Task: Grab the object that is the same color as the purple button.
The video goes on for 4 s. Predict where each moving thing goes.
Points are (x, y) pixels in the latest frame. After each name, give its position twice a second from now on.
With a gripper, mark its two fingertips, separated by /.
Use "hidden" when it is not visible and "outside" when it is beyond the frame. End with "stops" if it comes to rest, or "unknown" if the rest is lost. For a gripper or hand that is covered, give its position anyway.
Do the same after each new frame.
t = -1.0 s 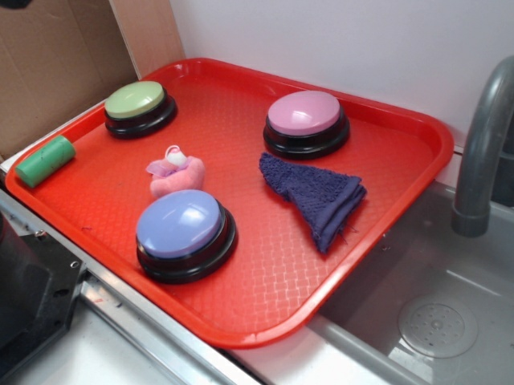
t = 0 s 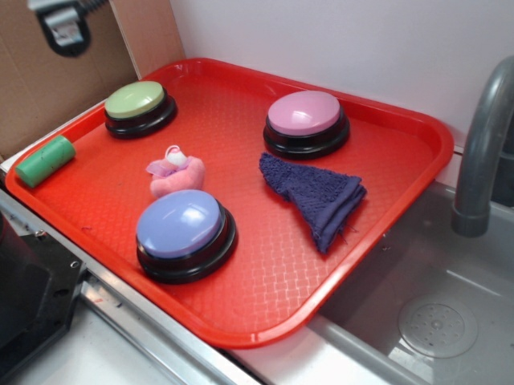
dark purple cloth: (317, 196) (317, 196) (317, 196) (317, 196) (317, 196) (316, 196) (311, 194) (281, 158) (237, 103)
robot's right gripper: (87, 24)/(95, 54) (213, 59)/(184, 98) (305, 126)/(253, 165) (336, 173)/(283, 208) (343, 173)/(292, 210) (337, 180)/(293, 210) (328, 183)/(295, 206) (306, 169)/(281, 189) (232, 88)/(221, 108)

